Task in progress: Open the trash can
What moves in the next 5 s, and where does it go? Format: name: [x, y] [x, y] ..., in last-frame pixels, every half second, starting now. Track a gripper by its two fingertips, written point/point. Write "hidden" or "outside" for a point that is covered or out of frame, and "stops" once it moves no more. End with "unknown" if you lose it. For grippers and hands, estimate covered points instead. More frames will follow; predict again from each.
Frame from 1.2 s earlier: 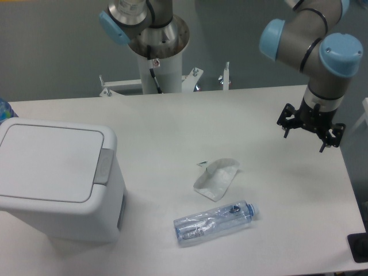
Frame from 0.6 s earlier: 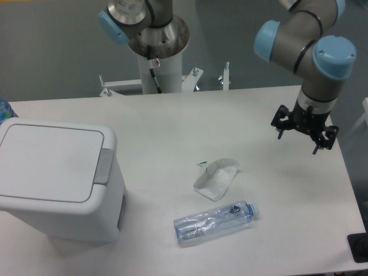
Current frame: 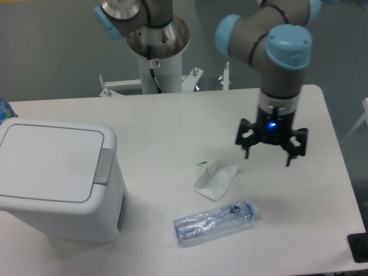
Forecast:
white trash can lid: [48, 163] [48, 163] [48, 163] [48, 163] [48, 163] [26, 152] [8, 145] stops
gripper: [282, 169]/[244, 163] [234, 185]/[191, 178] [183, 191]/[138, 177] [156, 190]/[112, 175] [149, 192]/[107, 176] [145, 195]/[103, 179] [145, 195]/[103, 179] [183, 190]/[138, 178] [289, 180]/[246, 179] [303, 166]/[269, 153] [301, 166]/[267, 151]

